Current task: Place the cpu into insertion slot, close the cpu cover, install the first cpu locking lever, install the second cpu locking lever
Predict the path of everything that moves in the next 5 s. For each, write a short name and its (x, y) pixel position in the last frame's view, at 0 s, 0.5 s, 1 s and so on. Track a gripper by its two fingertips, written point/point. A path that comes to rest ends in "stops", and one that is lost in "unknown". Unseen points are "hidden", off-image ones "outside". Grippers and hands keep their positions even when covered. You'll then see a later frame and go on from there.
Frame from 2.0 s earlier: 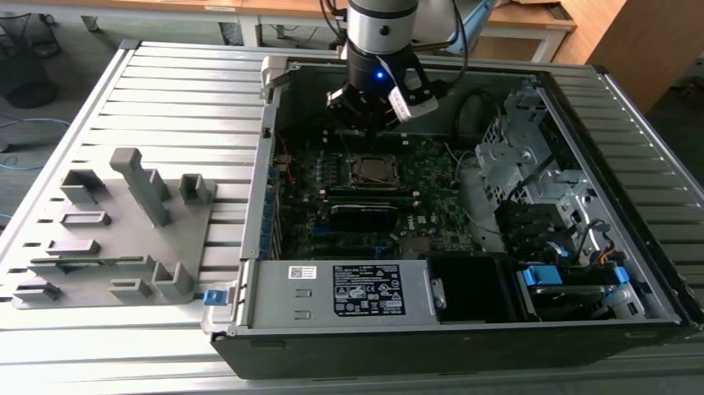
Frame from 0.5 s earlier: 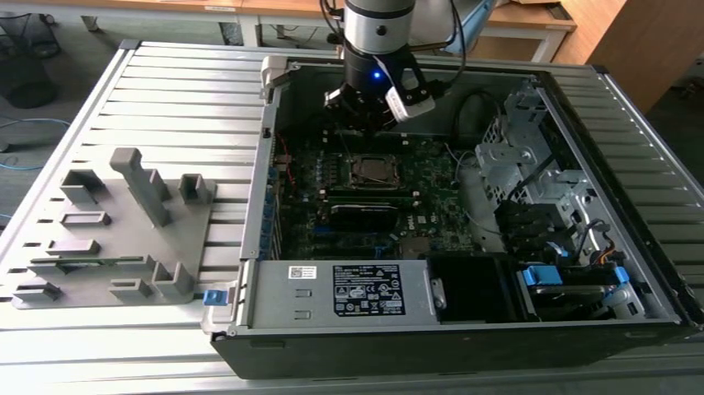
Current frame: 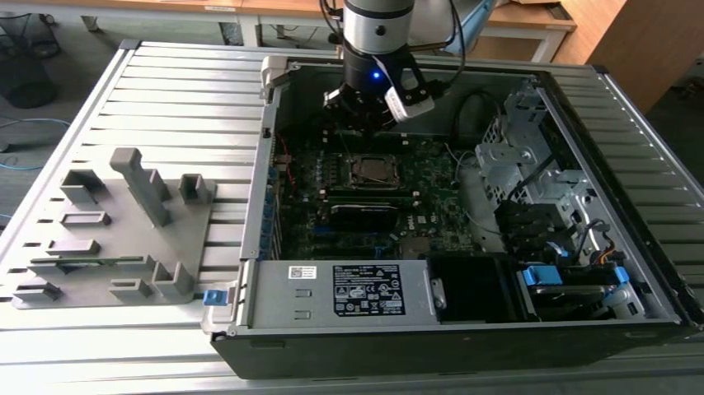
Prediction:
gripper: (367, 147)/(367, 147) (366, 148)/(366, 148) (364, 148)/(364, 148) (360, 148)/(360, 148) (359, 148)/(359, 148) (358, 148)/(358, 148) (354, 148)/(354, 148) (350, 148)/(350, 148) (349, 148)/(349, 148) (347, 148)/(347, 148) (343, 149)/(343, 149)

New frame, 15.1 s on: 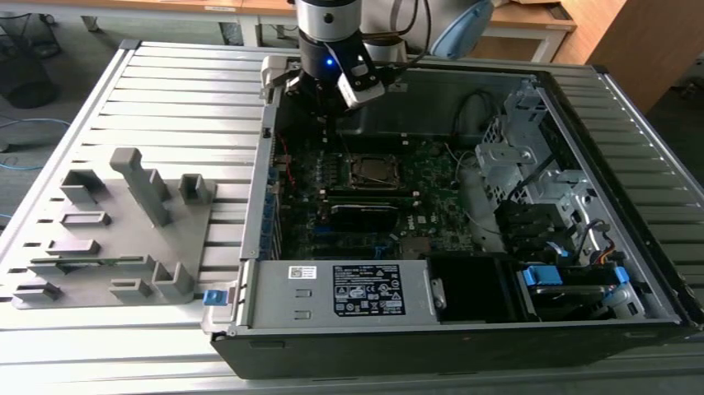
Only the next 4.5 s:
metal CPU locking lever: (344, 144) (345, 143) (347, 142) (352, 141) (359, 141) (368, 145) stops
gripper: (333, 134)/(333, 134) (335, 134)/(335, 134) (341, 134)/(341, 134) (347, 134)/(347, 134) (354, 135)/(354, 135) (355, 135)/(355, 135) (358, 135)/(358, 135) (364, 136)/(364, 136) (365, 139)/(365, 139) (368, 142)/(367, 142)

